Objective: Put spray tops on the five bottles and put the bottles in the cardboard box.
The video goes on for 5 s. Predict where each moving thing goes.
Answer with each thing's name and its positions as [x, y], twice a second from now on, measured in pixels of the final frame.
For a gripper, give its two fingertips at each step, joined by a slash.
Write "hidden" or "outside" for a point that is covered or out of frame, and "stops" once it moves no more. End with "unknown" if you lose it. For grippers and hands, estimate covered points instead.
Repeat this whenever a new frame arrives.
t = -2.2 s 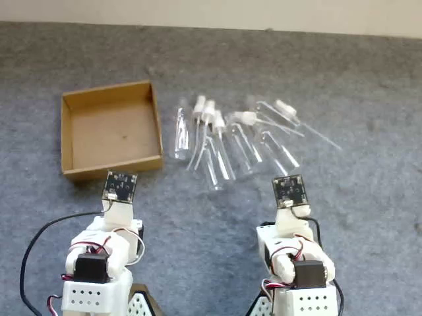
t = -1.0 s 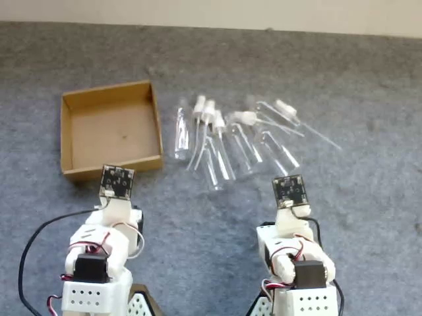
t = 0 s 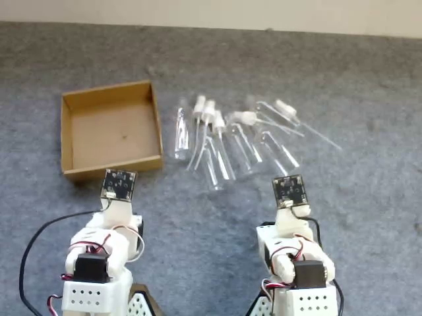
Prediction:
clear plastic bottle: [181, 130] [181, 130] [181, 130] [181, 130] [181, 130] [181, 130] [181, 130] [181, 130] [182, 130] [181, 125] [187, 112]
left gripper: [120, 217]/[127, 219] [115, 185]/[122, 187] [112, 181]/[118, 183] [108, 177]/[115, 180] [126, 152]/[134, 155] [158, 129]/[170, 132] [163, 123]/[185, 127] [167, 121]/[196, 125] [166, 129]/[197, 135] [166, 129]/[194, 135] [173, 112]/[200, 118]
right gripper: [277, 223]/[284, 223] [277, 223]/[284, 223] [277, 223]/[284, 223] [277, 223]/[284, 223] [277, 222]/[283, 221] [276, 218]/[283, 217] [280, 217]/[287, 217] stops

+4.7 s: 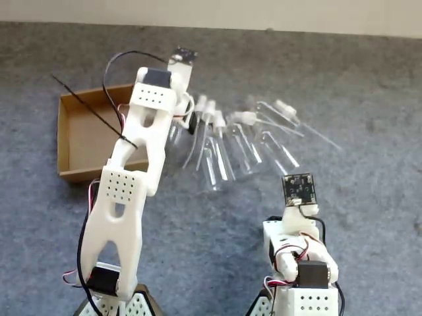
clear plastic bottle: [180, 123] [191, 104] [190, 98] [184, 125] [178, 159] [179, 171] [180, 172] stops
left gripper: [166, 128]/[192, 134] [177, 102]/[206, 108] [176, 94]/[207, 101] [169, 122]/[204, 132] [157, 162]/[192, 177] [158, 176]/[192, 189] [162, 175]/[195, 188] stops
right gripper: [283, 217]/[289, 217] [283, 217]/[289, 217] [283, 217]/[289, 217] [279, 217]/[286, 216] [282, 214]/[289, 213] [319, 211]/[326, 210] [335, 175]/[343, 174] [310, 136]/[320, 132] [273, 114]/[288, 105] [245, 120]/[261, 108] [244, 125]/[260, 110]

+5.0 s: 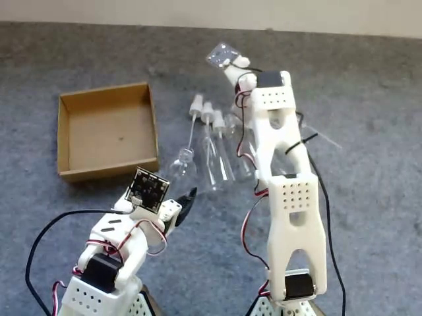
clear plastic bottle: [180, 174] [180, 174] [180, 174] [180, 174] [182, 171] [183, 165] [202, 176] [218, 187] [233, 197] [239, 207] [240, 209]
white spray top with tube: [260, 122] hidden hidden hidden hidden hidden [280, 46] [294, 70] [312, 99] [297, 105] [293, 105]
white spray top with tube: [193, 122] [193, 122] [192, 122] [184, 121] [179, 120] stops
white spray top with tube: [208, 128] [207, 128] [206, 128] [196, 130] [191, 130] stops
clear plastic bottle: [242, 148] [240, 155] [239, 157] [238, 160] stops
left gripper: [163, 175]/[196, 188] [163, 175]/[196, 188] [163, 175]/[196, 188] [163, 176]/[196, 189] [164, 171]/[198, 183] [163, 165]/[200, 175] [183, 170]/[223, 185] [200, 177]/[240, 197] [214, 185]/[255, 208] [221, 192]/[261, 218] [222, 194]/[262, 220]
right gripper: [244, 125]/[260, 110] [245, 132]/[260, 116] [246, 133]/[258, 118] [245, 128]/[256, 116] [246, 108]/[257, 99] [251, 75]/[265, 69] [266, 42]/[283, 38] [282, 54]/[306, 52] [298, 78]/[329, 77] [286, 77]/[316, 78] [282, 76]/[311, 77]

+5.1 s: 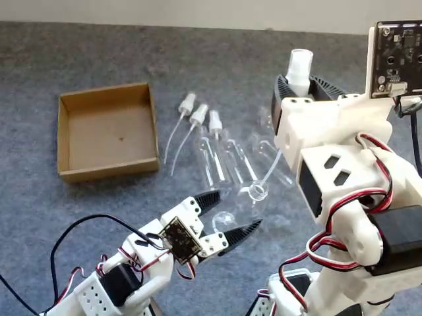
clear plastic bottle: [240, 209] [236, 205] [232, 200] [228, 196] [228, 196] [227, 197] [206, 172] [196, 161] [203, 166] [204, 164] [195, 151]
white spray top with tube: [293, 105] [280, 126] [267, 147] [254, 169] [244, 182] [243, 178] [209, 146] [194, 134] [203, 139] [202, 139] [185, 133]
left gripper: [222, 194]/[262, 220] [219, 190]/[258, 216] [216, 186]/[255, 213] [214, 182]/[252, 209] [213, 182]/[249, 209] [213, 182]/[249, 209] [187, 167]/[230, 176] [179, 161]/[224, 163] [186, 164]/[232, 169] [186, 162]/[233, 166] [174, 149]/[226, 151]
right gripper: [282, 76]/[311, 77] [269, 103]/[300, 102] [257, 131]/[288, 126] [245, 158]/[276, 151] [236, 173]/[265, 165] [234, 178]/[267, 168] [237, 189]/[260, 176] [236, 196]/[247, 188] [242, 192]/[250, 187] [238, 187]/[243, 185] [219, 184]/[224, 181]

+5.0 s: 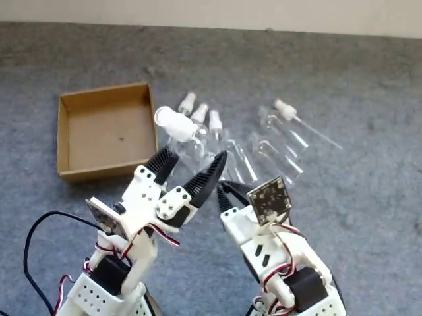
clear plastic bottle: [195, 151] [195, 151] [203, 157] [203, 158] [183, 145] [117, 124] [100, 103] [87, 93] [80, 90] [67, 93] [61, 92]
white spray top with tube: [185, 133] [185, 133] [198, 138] [190, 151] [166, 140] [109, 121] [96, 84] [83, 73] [75, 68] [59, 72] [53, 72]
open cardboard box: [107, 132] [107, 132] [107, 132] [107, 132] [107, 132] [107, 132] [107, 132] [107, 132] [107, 132] [102, 130] [98, 128]
left gripper: [174, 149]/[226, 151] [174, 149]/[226, 152] [184, 157]/[233, 162] [183, 159]/[233, 163] [158, 148]/[208, 145] [90, 127]/[144, 117] [78, 99]/[125, 97] [67, 93]/[108, 90] [62, 87]/[99, 83] [52, 90]/[86, 82] [47, 90]/[81, 79]
right gripper: [219, 184]/[224, 181] [196, 196]/[201, 193] [204, 194]/[210, 191] [225, 183]/[231, 179] [226, 183]/[231, 180] [223, 182]/[228, 180] [222, 174]/[227, 171] stops

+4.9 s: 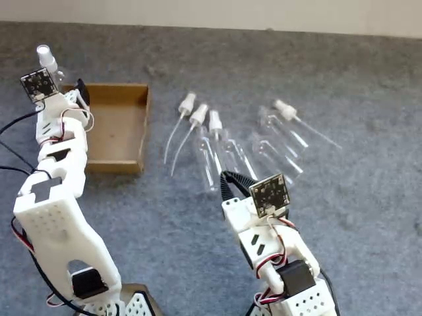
clear plastic bottle: [61, 92] [65, 95] [66, 96] [66, 95] [70, 98] [73, 101] stops
white spray top with tube: [51, 70] [58, 78] [60, 77] [60, 77] [63, 80] [65, 81] stops
open cardboard box: [98, 128] [98, 128] [98, 128] [98, 128] [102, 130] [105, 132] [105, 132] [105, 132] [105, 132] [105, 132] [110, 129]
left gripper: [47, 90]/[80, 79] [47, 91]/[87, 80] [47, 91]/[90, 80] [47, 91]/[98, 79] [49, 95]/[104, 85] [52, 101]/[109, 96] [53, 106]/[112, 104] [58, 127]/[118, 129] [28, 148]/[44, 149] [32, 158]/[43, 156] [45, 160]/[56, 158]

